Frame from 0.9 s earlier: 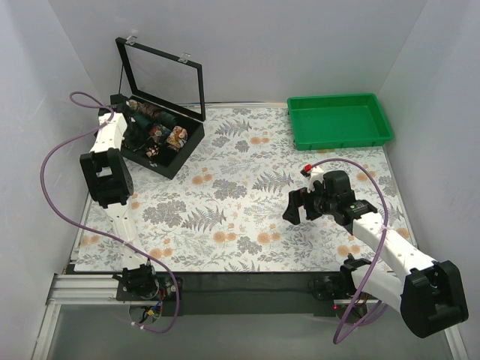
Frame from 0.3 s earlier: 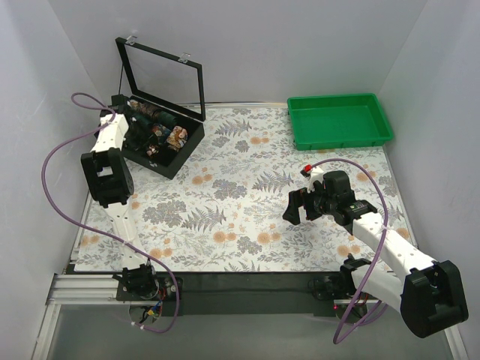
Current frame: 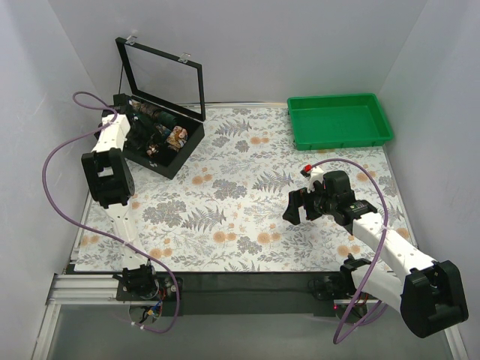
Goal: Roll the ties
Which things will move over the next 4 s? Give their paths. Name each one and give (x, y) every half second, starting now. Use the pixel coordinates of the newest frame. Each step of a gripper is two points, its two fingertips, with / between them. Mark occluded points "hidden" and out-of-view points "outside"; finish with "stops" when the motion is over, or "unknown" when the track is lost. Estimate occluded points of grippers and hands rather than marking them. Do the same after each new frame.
robot's left gripper: (147, 155)/(160, 143) (142, 154)/(157, 141) (139, 154)/(149, 145) (141, 155)/(148, 149) (140, 154)/(155, 142) (122, 163)/(144, 146) (121, 174)/(150, 163) (115, 197)/(145, 186) (113, 196)/(143, 182)
robot's right gripper: (283, 216)/(303, 207) (283, 215)/(303, 207) (283, 215)/(303, 207) (283, 216)/(303, 207) (283, 214)/(303, 206) (291, 201)/(314, 194) (330, 184)/(362, 184) (350, 189)/(386, 188) (349, 190)/(386, 188)

